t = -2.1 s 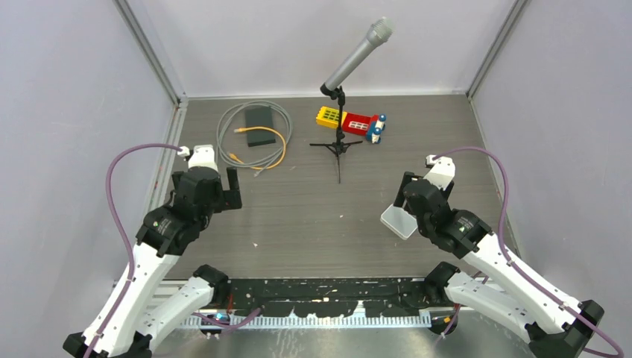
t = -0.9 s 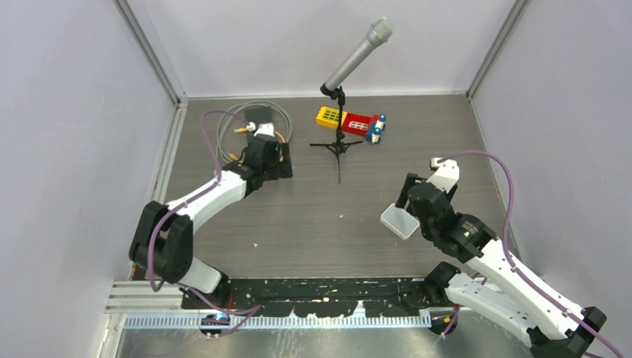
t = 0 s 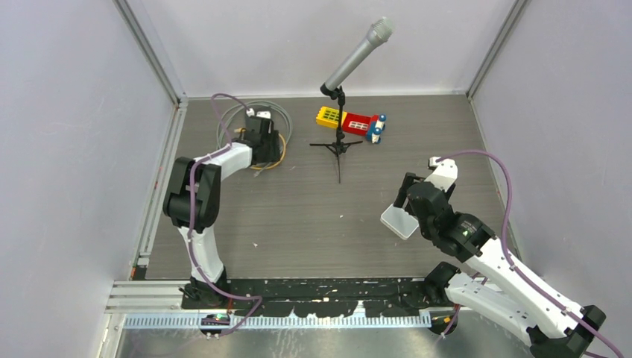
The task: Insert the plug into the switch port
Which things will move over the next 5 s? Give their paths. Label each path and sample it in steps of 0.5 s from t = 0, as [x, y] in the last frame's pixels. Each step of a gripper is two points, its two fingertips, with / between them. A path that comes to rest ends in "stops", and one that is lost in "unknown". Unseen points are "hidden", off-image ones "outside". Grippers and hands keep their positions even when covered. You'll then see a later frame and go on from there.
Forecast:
black network switch: [260, 126] [260, 129] [266, 148] [280, 183] [288, 199] stops
coiled grey ethernet cable: [254, 135] [256, 138] [263, 162] [279, 200] [286, 218] stops
short orange ethernet cable: [262, 148] [263, 153] [275, 177] [294, 215] [299, 235] [298, 236] [298, 236] [299, 236] [301, 234] [303, 232] [325, 222]
robot's left gripper: [260, 157]/[275, 156] [265, 163]/[278, 162] [284, 191]/[294, 190] [304, 236]/[315, 236] [287, 236]/[313, 238] [256, 210]/[287, 208] [246, 208]/[278, 206] [246, 215]/[277, 213] [244, 220]/[275, 218] [242, 223]/[273, 222] [251, 216]/[280, 213]
robot's right gripper: [401, 191]/[425, 196] [401, 191]/[425, 196] [400, 191]/[424, 196] [400, 192]/[424, 197] [401, 191]/[425, 196] [396, 194]/[419, 197] [329, 228]/[343, 223] [309, 225]/[318, 220] [312, 218]/[320, 212] [316, 220]/[316, 220] [332, 212]/[332, 212]

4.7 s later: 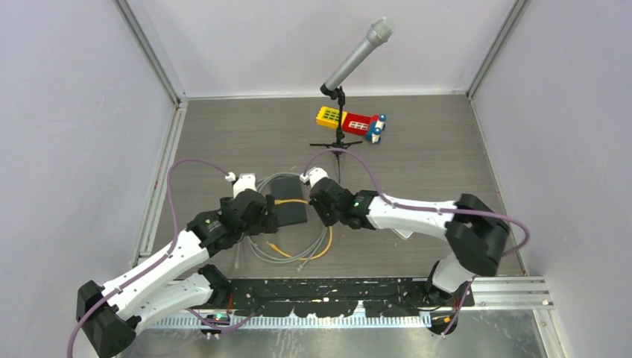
short orange ethernet cable: [304, 231] [345, 214] [385, 196] [401, 191] [415, 185] [430, 180] stops
robot's left gripper: [243, 222]/[274, 220] [258, 221]/[286, 218] [261, 223]/[287, 220] [259, 224]/[286, 220] [253, 217]/[281, 212] [236, 229]/[265, 219] [240, 230]/[268, 222] [250, 221]/[278, 217] [253, 218]/[280, 216] [275, 211]/[297, 214] [304, 225]/[321, 233]
robot's right gripper: [322, 215]/[322, 215] [352, 215]/[352, 215] [408, 194]/[408, 194] [445, 184]/[445, 184] [449, 178]/[460, 187] [430, 167]/[447, 181] [355, 212]/[370, 212] [341, 226]/[352, 227] [341, 224]/[345, 224] [341, 219]/[341, 219] [338, 217]/[338, 217]

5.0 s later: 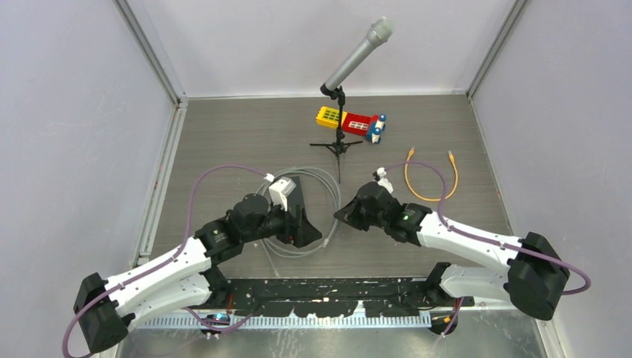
robot's left gripper: [304, 226]/[321, 233] [311, 224]/[326, 231] [317, 222]/[331, 228] [332, 224]/[338, 226] [330, 222]/[331, 223] [313, 201]/[314, 200] [314, 197]/[315, 196] [312, 192]/[312, 191] [303, 189]/[304, 188] [302, 190]/[302, 189] [298, 198]/[299, 178]
robot's right gripper: [337, 217]/[337, 217] [334, 210]/[334, 210] [334, 211]/[334, 211] [334, 211]/[334, 211] [339, 202]/[349, 207] [339, 211]/[349, 198] [316, 203]/[321, 186] [300, 192]/[305, 175] [302, 187]/[309, 168] [288, 178]/[292, 165] [290, 176]/[290, 176]

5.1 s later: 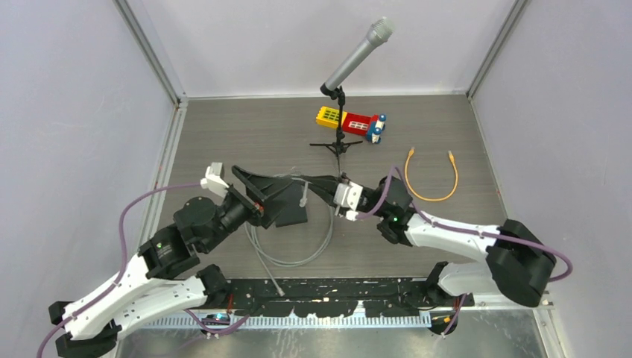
black network switch: [288, 201] [288, 201] [288, 201] [288, 201] [289, 201] [290, 201] [293, 199] [295, 197] [305, 203] [309, 210] [309, 216]
coiled grey ethernet cable: [292, 220] [297, 222] [298, 218] [296, 212] [294, 214] [293, 213] [290, 212] [288, 211] [296, 214] [301, 220] [302, 228]
robot's left gripper: [288, 200]/[291, 178] [258, 199]/[275, 191] [261, 213]/[279, 210] [271, 215]/[296, 213] [265, 203]/[290, 193] [268, 206]/[286, 196] [269, 192]/[285, 180] [283, 178]/[297, 171] [313, 180]/[327, 179] [318, 188]/[331, 188] [313, 196]/[327, 197]
robot's right gripper: [299, 179]/[299, 178] [335, 172]/[335, 172] [323, 141]/[323, 141] [308, 132]/[308, 132] [317, 142]/[317, 142] [316, 141]/[316, 141] [313, 140]/[313, 140] [315, 145]/[315, 145] [335, 158]/[335, 158] [348, 176]/[348, 176] [359, 182]/[359, 182]

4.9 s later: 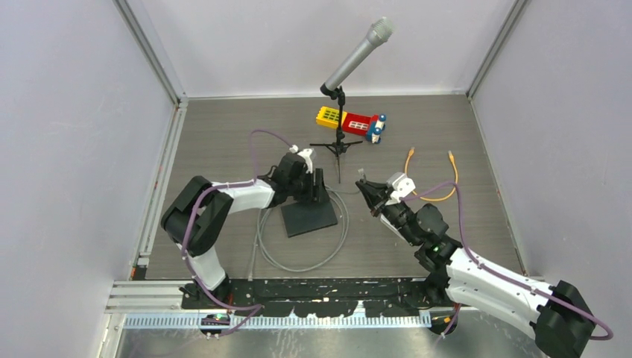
black network switch: [309, 216] [309, 216] [309, 216] [307, 218] [295, 221] [291, 224] stops
coiled grey ethernet cable: [302, 228] [302, 228] [302, 228] [304, 229] [303, 230] [298, 229] [298, 227] [313, 223] [392, 224] [407, 211] [404, 207]
robot's left gripper: [314, 196]/[327, 197] [311, 196]/[325, 198] [319, 196]/[334, 199] [320, 194]/[331, 198] [302, 192]/[314, 196] [293, 181]/[311, 185] [270, 193]/[290, 197] [233, 198]/[256, 196] [223, 198]/[247, 195] [229, 201]/[252, 199] [236, 205]/[259, 203]
robot's right gripper: [358, 181]/[358, 181] [365, 185]/[365, 185] [369, 184]/[369, 184] [375, 186]/[375, 186] [359, 192]/[359, 192] [346, 174]/[346, 174] [347, 165]/[347, 165] [360, 130]/[361, 130] [519, 124]/[520, 124] [500, 96]/[500, 96] [374, 185]/[374, 185]

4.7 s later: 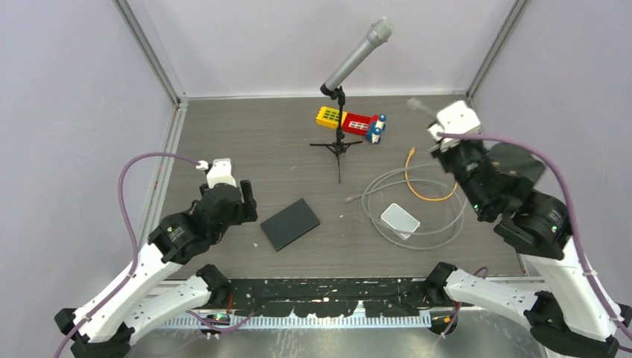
coiled grey ethernet cable: [414, 205] [396, 210] [382, 213] [384, 212] [375, 214] [365, 218] [362, 224] [363, 230] stops
small white box: [400, 221] [399, 221] [396, 220] [390, 219] [385, 219] stops
robot's left gripper: [232, 204]/[255, 202] [237, 208]/[260, 205] [264, 199]/[284, 195] [287, 191]/[299, 187] [295, 195]/[305, 190] [296, 195]/[304, 191] [291, 193]/[300, 190] [279, 203]/[290, 200] [285, 210]/[295, 208] [294, 213]/[304, 211] [302, 212]/[307, 211]
robot's right gripper: [435, 125]/[436, 124] [365, 225]/[365, 225] [350, 229]/[350, 229] [340, 224]/[340, 223] [334, 226]/[334, 226] [334, 231]/[335, 231] [335, 232]/[335, 232] [325, 251]/[325, 251] stops

